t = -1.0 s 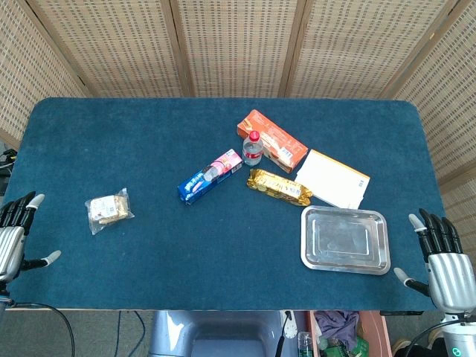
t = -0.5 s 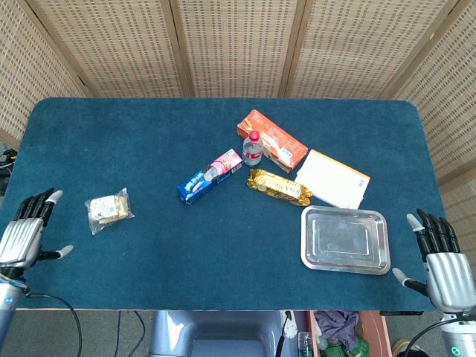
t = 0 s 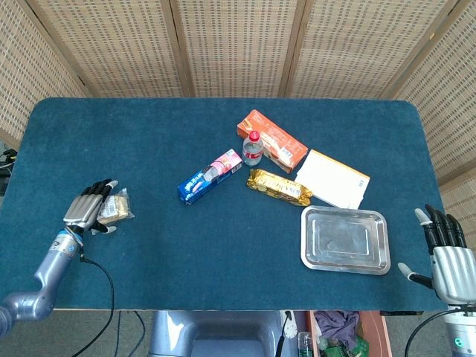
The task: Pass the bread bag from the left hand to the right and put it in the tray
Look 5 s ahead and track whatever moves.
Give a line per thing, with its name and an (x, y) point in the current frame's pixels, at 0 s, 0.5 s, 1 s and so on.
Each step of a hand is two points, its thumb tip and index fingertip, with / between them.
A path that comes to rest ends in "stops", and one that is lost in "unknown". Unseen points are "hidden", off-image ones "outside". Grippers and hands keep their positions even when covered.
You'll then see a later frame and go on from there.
clear bread bag: (109, 210) (138, 218) (187, 233) (229, 247) (229, 247) (229, 247) (229, 247) (229, 244) (240, 230) (292, 217) (337, 234)
left robot hand: (115, 228)/(117, 181) (138, 232)/(149, 195) (183, 245)/(203, 212) (207, 248)/(232, 204) (131, 216)/(138, 162) (85, 222)/(75, 166) (81, 226)/(70, 171) (79, 225)/(68, 170) (80, 225)/(69, 170) (83, 226)/(73, 171) (85, 227)/(76, 172)
right robot hand: (399, 264)/(416, 210) (400, 264)/(418, 209) (402, 263)/(420, 208) (398, 265)/(411, 210) (352, 273)/(336, 226) (267, 264)/(244, 254) (225, 261)/(207, 253) (216, 255)/(195, 246) (229, 243)/(215, 235) (282, 230)/(269, 216) (326, 244)/(315, 228)

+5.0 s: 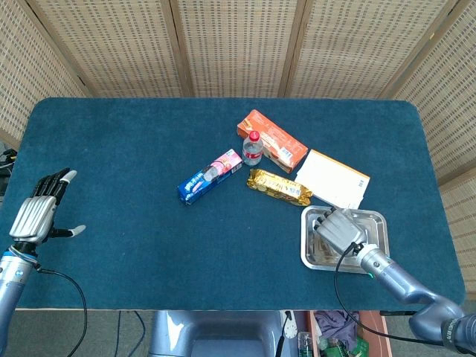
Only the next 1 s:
left robot hand: (85, 227)/(76, 172) (83, 227)/(72, 172) (74, 238)/(60, 181)
right robot hand: (326, 244)/(315, 228) (329, 245)/(313, 219) (374, 262)/(367, 202)

